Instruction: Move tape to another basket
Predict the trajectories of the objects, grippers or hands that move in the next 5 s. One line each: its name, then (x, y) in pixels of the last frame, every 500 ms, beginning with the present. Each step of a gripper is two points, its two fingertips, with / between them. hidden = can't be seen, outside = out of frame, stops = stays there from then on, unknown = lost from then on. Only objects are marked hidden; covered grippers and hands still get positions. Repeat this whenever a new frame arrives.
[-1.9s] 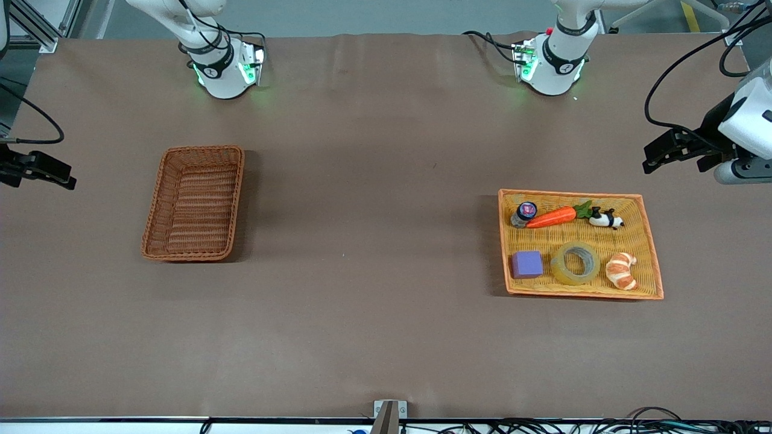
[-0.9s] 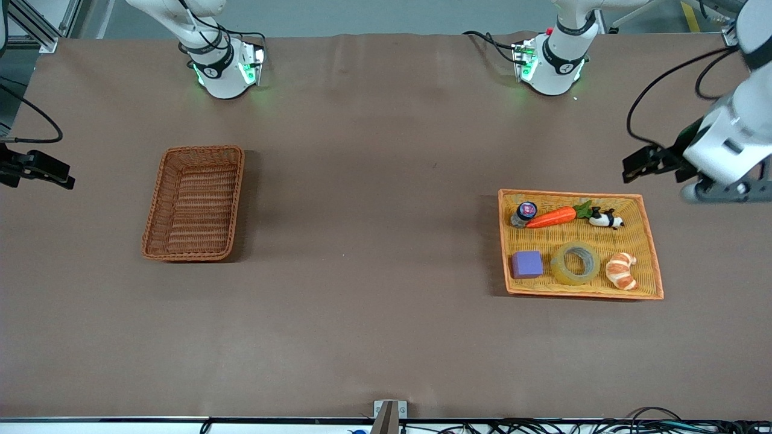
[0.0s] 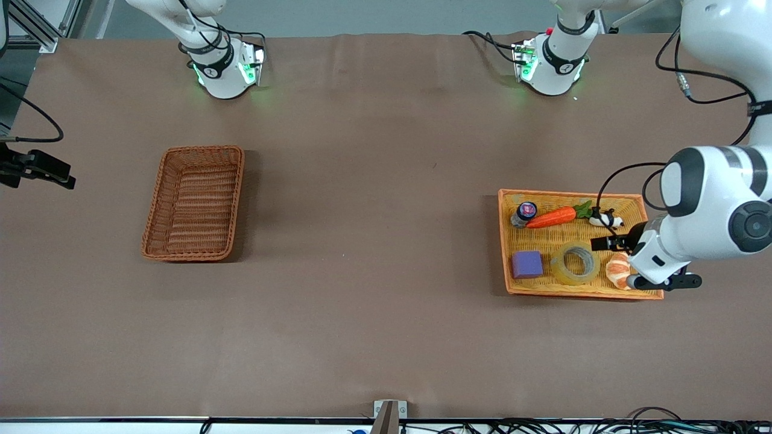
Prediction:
yellow tape roll: (575, 264) (575, 264) (574, 264) (573, 265) (590, 269) (535, 238) (451, 212) (391, 210) (355, 219) (347, 221) (346, 223)
robot's left gripper: (595, 247)/(632, 245) (584, 261)/(618, 259) (571, 259)/(602, 257) (582, 263)/(591, 262) (601, 273)/(609, 272) (567, 240)/(576, 241) (467, 216)/(476, 217) (389, 211)/(397, 213) (365, 221)/(372, 223) (359, 223)/(366, 225) (349, 222)/(366, 226)
robot's right gripper: (20, 183)/(71, 184) (20, 183)/(71, 184) (20, 183)/(71, 184) (20, 183)/(71, 184) (20, 183)/(71, 185) (18, 184)/(70, 185) (19, 184)/(70, 186) (24, 188)/(74, 189) (30, 191)/(79, 192) (90, 213)/(133, 210) (161, 224)/(199, 220)

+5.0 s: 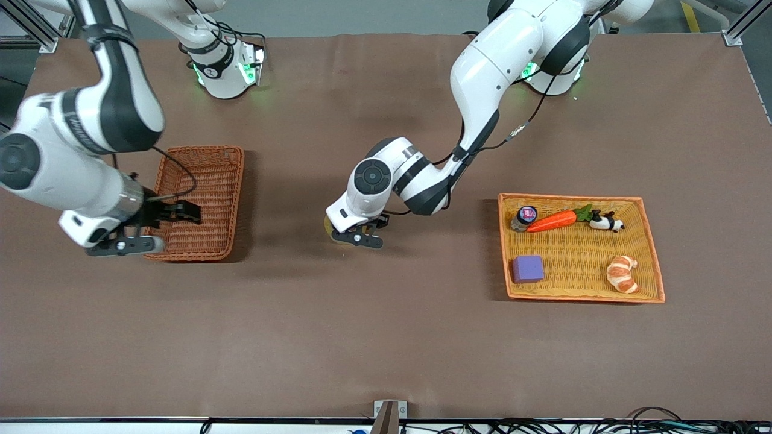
yellow tape roll: (346, 223) (345, 223) (345, 223) (346, 224) (338, 223) (316, 219) (268, 209) (202, 195) (192, 193) (197, 194) (201, 195)
robot's left gripper: (349, 222)/(366, 225) (374, 223)/(410, 227) (477, 228)/(521, 226) (564, 214)/(611, 214) (609, 198)/(657, 199) (624, 188)/(673, 189) (615, 172)/(665, 174) (628, 178)/(677, 178) stops
robot's right gripper: (160, 224)/(198, 220) (256, 209)/(291, 208) (315, 209)/(346, 208) (318, 216)/(348, 216) (331, 214)/(344, 214) (318, 216)/(325, 216) (213, 211)/(221, 211) (163, 195)/(171, 194) (170, 192)/(178, 192) (178, 195)/(185, 194) (152, 207)/(179, 206)

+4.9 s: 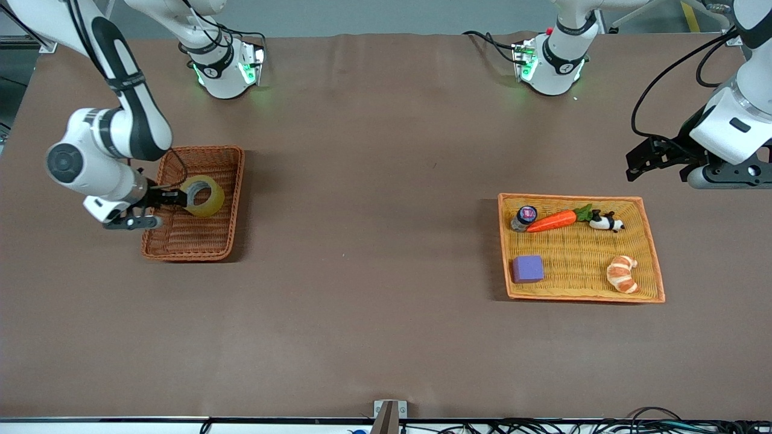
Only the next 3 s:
robot's left gripper: (630, 178)/(679, 178) (630, 178)/(679, 178) (613, 174)/(662, 176) (620, 175)/(669, 176) (623, 175)/(672, 177) (625, 169)/(674, 171) (626, 167)/(675, 168)
robot's right gripper: (160, 204)/(183, 202) (103, 217)/(142, 215) (44, 189)/(93, 186) (43, 177)/(92, 178) (42, 182)/(91, 183) (32, 170)/(82, 172) (33, 170)/(82, 172)

